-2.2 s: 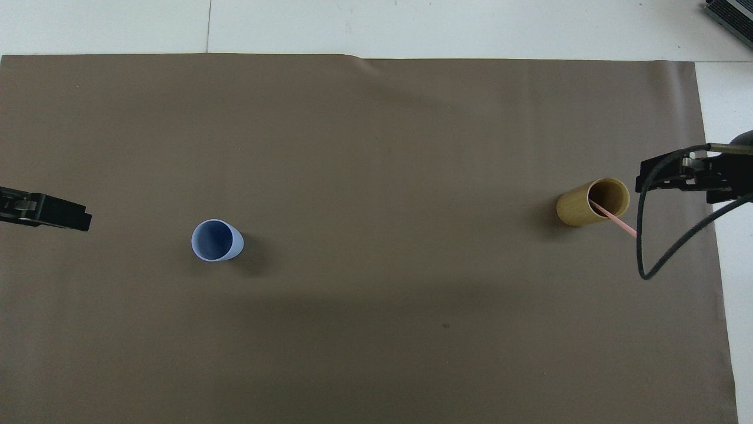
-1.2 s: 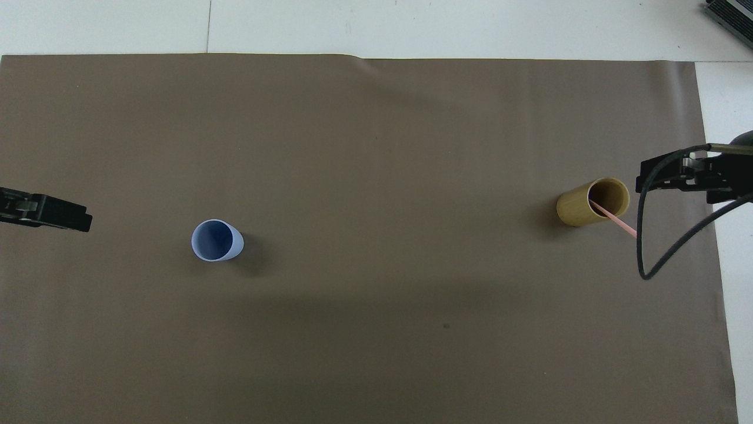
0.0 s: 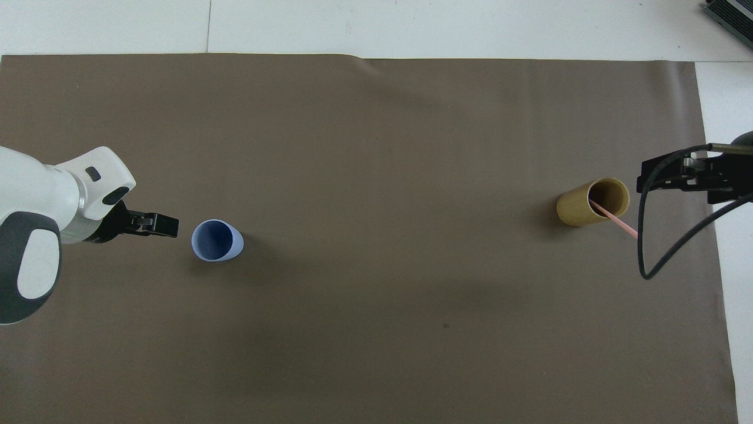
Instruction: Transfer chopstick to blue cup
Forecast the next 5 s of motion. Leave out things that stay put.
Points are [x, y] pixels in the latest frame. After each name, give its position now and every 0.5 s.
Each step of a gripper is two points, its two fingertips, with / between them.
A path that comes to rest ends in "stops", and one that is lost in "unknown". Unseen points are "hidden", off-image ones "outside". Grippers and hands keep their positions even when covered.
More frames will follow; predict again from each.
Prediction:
blue cup: [218, 240] [218, 240] [217, 239] [219, 223] [273, 218] [348, 235] [384, 249] [393, 247] stops
robot's left gripper: [171, 229]/[121, 226] [208, 234]/[163, 234] [207, 236]/[183, 235] [195, 223]/[193, 223] [250, 207]/[247, 207] [335, 235]/[332, 235] [362, 244]/[360, 244] [376, 243]/[373, 243] [375, 246]/[372, 246] [381, 250]/[373, 251] [391, 242]/[353, 248]
robot's right gripper: [711, 196]/[644, 185] [711, 196]/[645, 184] [715, 192]/[649, 180] [711, 184]/[646, 172] [711, 189]/[646, 177] [709, 187]/[646, 175] [701, 189]/[641, 179] [679, 218]/[625, 210] [665, 240]/[615, 234] [660, 237]/[614, 234] [641, 235]/[623, 234]

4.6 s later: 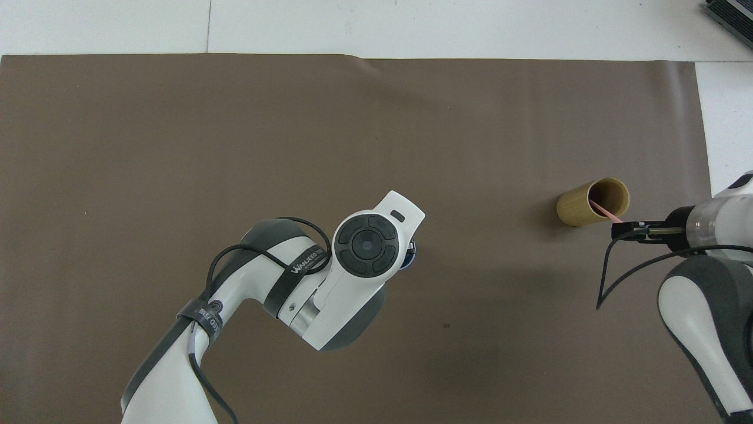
pink chopstick: [609, 214] [609, 213] [612, 210] [619, 192] [637, 198] [600, 212] [510, 236] [441, 256] [415, 262] [406, 264] [402, 266]
robot's left gripper: [381, 250]/[373, 251] [390, 237]/[347, 245] [320, 195]/[271, 203] [204, 197]/[147, 199] [130, 206]/[73, 205] [94, 194]/[34, 192] [60, 198]/outside [50, 203]/outside [58, 206]/outside [57, 208]/outside [53, 208]/outside
robot's right gripper: [658, 237]/[614, 234] [637, 235]/[626, 234] [633, 230]/[629, 230] [647, 216]/[642, 216] [676, 219]/[670, 218] [635, 231]/[629, 229] [511, 244]/[507, 240] [438, 272]/[434, 267] [420, 276]/[416, 272] [401, 275]/[397, 271] [401, 283]/[394, 276]

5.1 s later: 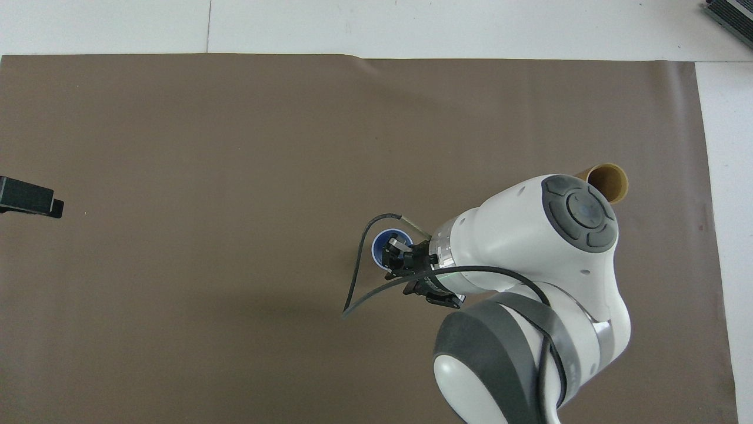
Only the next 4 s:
robot's right gripper: [406, 285]/[391, 272] [428, 278]/[387, 249] [509, 245]/[457, 222] [555, 233]/[498, 223] [588, 213]/[524, 204] [652, 178]/[581, 175] [677, 186]/[607, 183] [683, 195]/[616, 190] [689, 196]/[622, 190]

